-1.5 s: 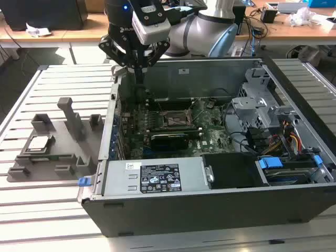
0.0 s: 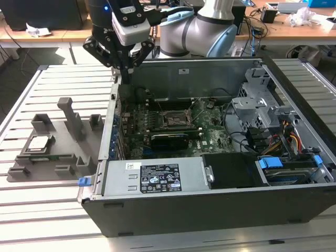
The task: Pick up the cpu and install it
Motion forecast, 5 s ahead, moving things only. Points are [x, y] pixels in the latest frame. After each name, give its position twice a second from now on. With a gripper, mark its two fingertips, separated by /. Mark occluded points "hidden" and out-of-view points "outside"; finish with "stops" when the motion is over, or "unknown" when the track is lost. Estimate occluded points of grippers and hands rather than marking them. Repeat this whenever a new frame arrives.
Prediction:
gripper: [128, 87]/[128, 87] [121, 88]/[120, 88] [117, 88]/[117, 88] [113, 88]/[113, 88] [109, 89]/[109, 89] [101, 89]/[101, 89] [92, 90]/[91, 90] [82, 91]/[82, 91] [74, 91]/[74, 91] [67, 91]/[67, 91] [59, 92]/[59, 92]

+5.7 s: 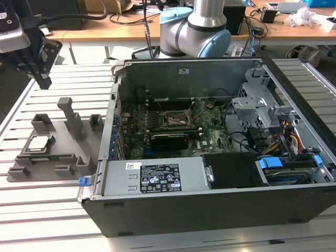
gripper: [48, 92]/[48, 92] [39, 93]/[39, 93] [32, 93]/[31, 93] [25, 94]/[24, 94] [19, 94]/[19, 94] [11, 94]/[11, 94] [7, 94]/[7, 94] [3, 93]/[3, 93] [2, 92]/[2, 92] outside outside

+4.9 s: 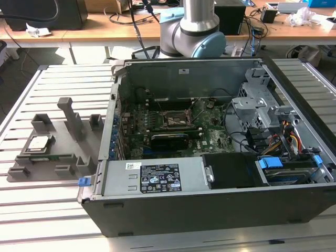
gripper: outside outside outside outside outside [6, 91]/outside [11, 89]/outside stops

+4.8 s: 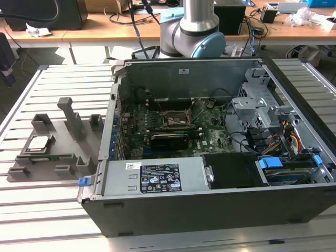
gripper: [10, 91]/outside [11, 92]/outside [12, 93]/outside [12, 94]/outside [13, 95]/outside [13, 95]/outside [14, 97]/outside [15, 98]/outside [16, 100]/outside [17, 101]/outside [18, 103]/outside

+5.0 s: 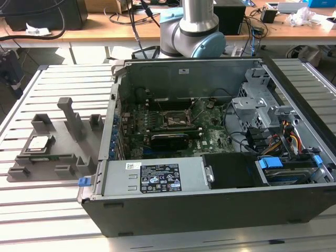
gripper: [18, 103]/outside [19, 104]/outside [19, 105]/outside [20, 106]/outside [21, 107]/outside [22, 109]/outside [23, 110]/outside [23, 110]/outside [24, 111]/outside stops

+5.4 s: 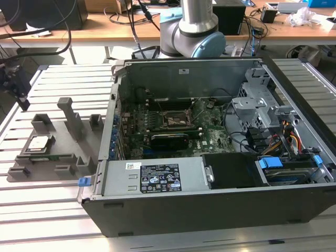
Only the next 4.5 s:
gripper: [25, 114]/outside [26, 115]/outside [27, 116]/outside [27, 117]/[0, 118] [28, 118]/[1, 119] [29, 119]/[2, 121] [29, 119]/[3, 121] [30, 120]/[3, 122] stops

